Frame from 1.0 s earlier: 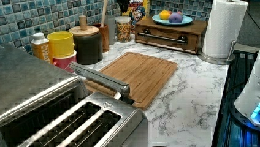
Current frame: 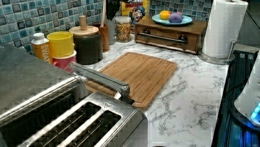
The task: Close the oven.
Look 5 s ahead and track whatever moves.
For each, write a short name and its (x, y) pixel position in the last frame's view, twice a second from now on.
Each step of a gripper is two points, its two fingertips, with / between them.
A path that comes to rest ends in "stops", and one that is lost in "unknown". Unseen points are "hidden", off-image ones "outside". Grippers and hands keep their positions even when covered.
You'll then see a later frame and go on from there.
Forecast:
glass oven door with metal handle: (87, 90) (87, 90) (87, 90) (87, 90) (87, 90) (87, 90) (87, 90) (87, 90) (87, 88) (84, 85) (81, 82)
black robot gripper: (108, 20)/(111, 21) (107, 25)/(110, 26) (104, 42)/(107, 43) (109, 73)/(112, 75) (110, 76)/(113, 77) (106, 78)/(109, 79) (102, 80)/(106, 81) (101, 79)/(104, 81) (101, 76)/(104, 77) (95, 68)/(98, 70) (89, 63)/(93, 64)

